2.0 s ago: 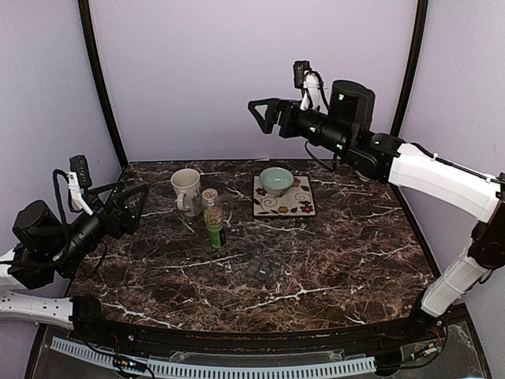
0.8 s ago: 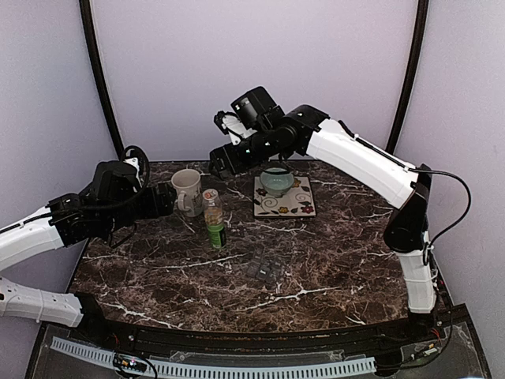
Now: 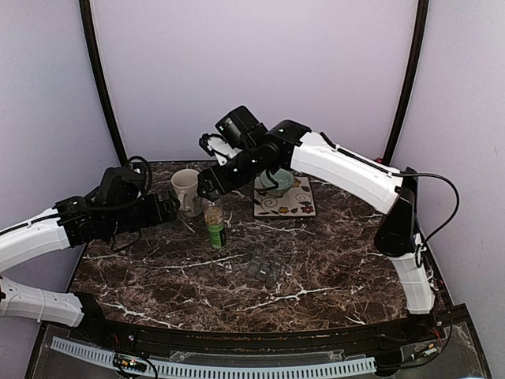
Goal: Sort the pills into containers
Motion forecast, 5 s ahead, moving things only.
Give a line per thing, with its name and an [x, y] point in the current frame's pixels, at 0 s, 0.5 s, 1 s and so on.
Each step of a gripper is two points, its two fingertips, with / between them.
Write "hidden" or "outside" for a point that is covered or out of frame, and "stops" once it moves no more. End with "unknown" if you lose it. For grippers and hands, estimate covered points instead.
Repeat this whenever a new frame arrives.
clear pill bottle: [211, 208] [211, 208] [211, 208] [211, 208] [212, 208] [214, 211] [216, 209] [220, 204] [230, 199] [232, 205] [232, 205]
pill bottle cap: [210, 194] hidden hidden hidden hidden [211, 197] [221, 192] [234, 185] [249, 183] [252, 190] [252, 192]
robot's left gripper: [151, 211]/[178, 203] [150, 211]/[178, 202] [150, 213]/[178, 205] [150, 213]/[177, 205] [149, 214]/[176, 206] [148, 212]/[176, 203] [164, 213]/[186, 203] [185, 210]/[198, 199] [192, 213]/[199, 199] [210, 213]/[215, 201] [217, 217]/[220, 207]
robot's right gripper: [199, 194]/[226, 181] [199, 204]/[224, 191] [198, 200]/[221, 189] [199, 202]/[218, 192] [204, 199]/[214, 193] [206, 198]/[217, 193] [212, 188]/[225, 186] [221, 185]/[232, 187] [238, 182]/[247, 187] [244, 187]/[250, 194] [242, 185]/[247, 194]

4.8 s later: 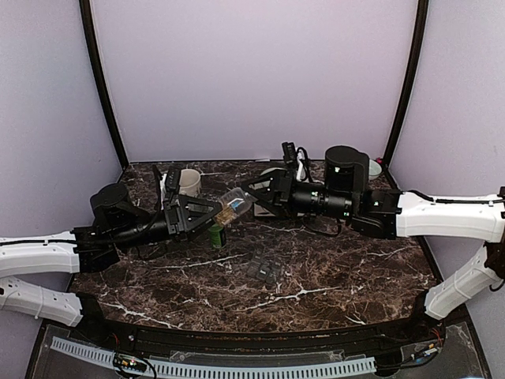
clear pill bottle: [233, 205] [230, 205] [227, 205] [225, 204] [225, 206] [226, 215] [229, 220] [234, 218] [240, 219] [240, 225] [238, 225]
pill bottle cap: [252, 192] [250, 192] [247, 191] [245, 191] [246, 193] [249, 204] [253, 211] [259, 212] [265, 216] [265, 224] [263, 224]
robot's left gripper: [217, 217]/[220, 207] [215, 214]/[217, 204] [219, 214]/[221, 205] [220, 209]/[220, 203] [220, 210]/[220, 204] [222, 217]/[220, 213] [224, 221]/[222, 218] [228, 220]/[228, 217] [233, 218]/[232, 216] [233, 222]/[230, 221] [235, 224]/[232, 222]
robot's right gripper: [242, 186]/[248, 194] [238, 187]/[243, 196] [236, 186]/[241, 196] [236, 183]/[240, 193] [237, 186]/[240, 194] [240, 200]/[243, 202] [245, 215]/[249, 211] [255, 214]/[264, 209] [264, 213]/[274, 213] [264, 217]/[271, 219] [259, 222]/[265, 225]

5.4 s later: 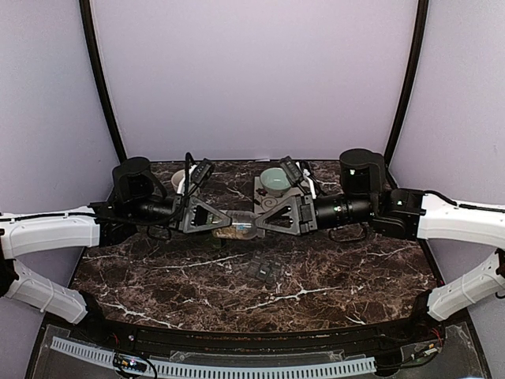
clear pill bottle: [238, 225] [239, 220] [241, 217] [243, 213] [244, 209] [245, 205] [245, 205] [245, 202] [248, 201] stops
pill bottle cap: [262, 225] [264, 220] [266, 216] [268, 212] [269, 207] [270, 203] [270, 203] [270, 201] [273, 198] stops
robot's left gripper: [233, 224]/[230, 222] [235, 222]/[230, 217] [238, 222]/[232, 214] [238, 219]/[233, 212] [237, 210]/[233, 208] [237, 204]/[235, 204] [237, 204]/[235, 204] [238, 203]/[236, 203] [244, 203]/[239, 199] [245, 207]/[239, 199] [246, 207]/[240, 201]
robot's right gripper: [257, 224]/[261, 225] [258, 224]/[263, 217] [261, 222]/[266, 211] [263, 220]/[274, 199] [267, 202]/[279, 206] [262, 194]/[272, 211] [259, 200]/[267, 214] [261, 201]/[267, 209] [268, 203]/[272, 202] [270, 206]/[275, 199] [276, 202]/[286, 188]

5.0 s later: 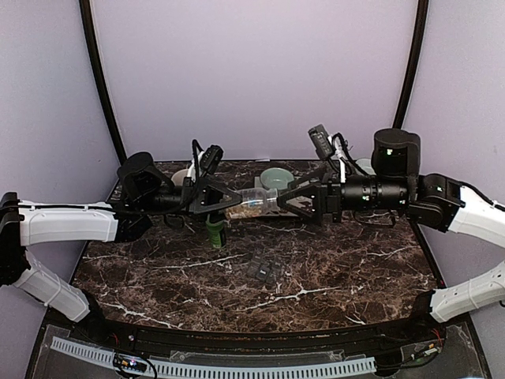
clear pill bottle: [250, 203] [252, 202] [259, 211] [258, 207] [258, 204] stops
pill bottle cap: [275, 200] [277, 199] [284, 208] [283, 205] [283, 201] stops
robot's left gripper: [246, 207]/[240, 200] [245, 204]/[241, 202] [251, 210]/[249, 210] [250, 207]/[248, 208] [251, 205]/[247, 203] [251, 205]/[246, 199] [252, 207]/[247, 200] [254, 208]/[248, 202] [254, 206]/[247, 200] [251, 201]/[245, 196] [251, 205]/[247, 202]
robot's right gripper: [278, 201]/[288, 188] [279, 192]/[289, 204] [276, 192]/[285, 210] [278, 198]/[283, 209] [280, 196]/[284, 200] [282, 196]/[286, 192] [284, 198]/[287, 193] [283, 201]/[287, 193] [281, 204]/[288, 193] [282, 192]/[288, 191] [270, 183]/[281, 195]

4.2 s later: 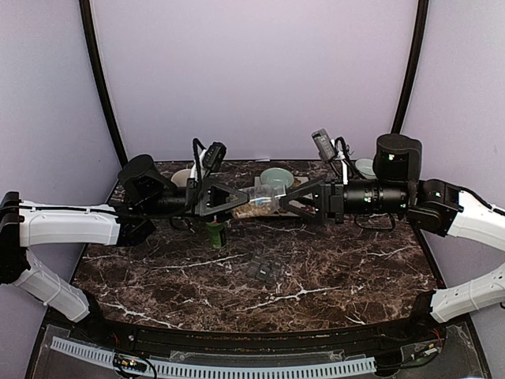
clear pill bottle: [257, 201] [256, 202] [255, 202] [252, 198] [249, 194] [252, 196] [254, 197] [255, 197] [249, 194] [242, 208] [236, 227]
pill bottle cap: [283, 198] [282, 199] [281, 199] [277, 195] [274, 190] [277, 192] [280, 193] [281, 193] [309, 257] [342, 291] [350, 296]
robot's left gripper: [253, 204]/[246, 198] [251, 202]/[246, 197] [248, 203]/[244, 200] [245, 199]/[241, 196] [244, 195]/[239, 192] [247, 199]/[241, 192] [247, 200]/[240, 192] [248, 201]/[241, 192] [243, 196]/[235, 188] [236, 208]/[230, 202] [230, 226]/[228, 223]
robot's right gripper: [281, 202]/[288, 194] [277, 186]/[285, 193] [269, 184]/[280, 196] [268, 191]/[277, 200] [267, 191]/[273, 195] [274, 199]/[279, 194] [275, 199]/[279, 191] [277, 200]/[282, 192] [277, 192]/[286, 180] [288, 200]/[300, 193] [317, 236]/[339, 235]

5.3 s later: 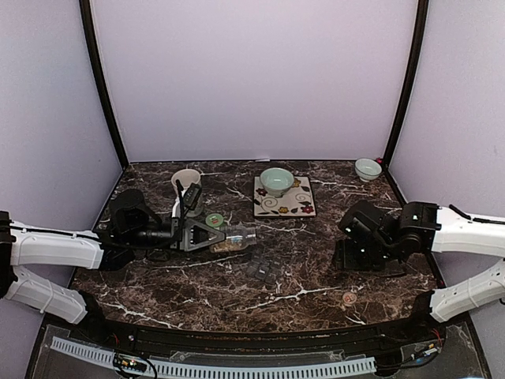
clear pill bottle: [232, 238] [228, 242] [227, 242] [228, 244] [230, 246] [230, 246] [222, 252] [217, 260] [223, 269] [229, 270] [232, 268]
robot's left gripper: [225, 240]/[224, 238] [221, 243]/[219, 242] [221, 243]/[219, 242] [222, 244]/[220, 244] [223, 245]/[222, 244] [223, 246]/[222, 245] [216, 252]/[217, 251] [208, 260]/[209, 259] [215, 271]/[218, 270] [222, 271]/[226, 269] [225, 269]/[229, 268]
robot's right gripper: [333, 259]/[357, 260] [343, 290]/[368, 291] [339, 297]/[364, 298] [339, 296]/[361, 297] [339, 297]/[360, 297] [344, 298]/[357, 297] [329, 283]/[342, 283] [319, 272]/[331, 272] [313, 261]/[326, 261] [303, 257]/[316, 256] [299, 255]/[311, 255]

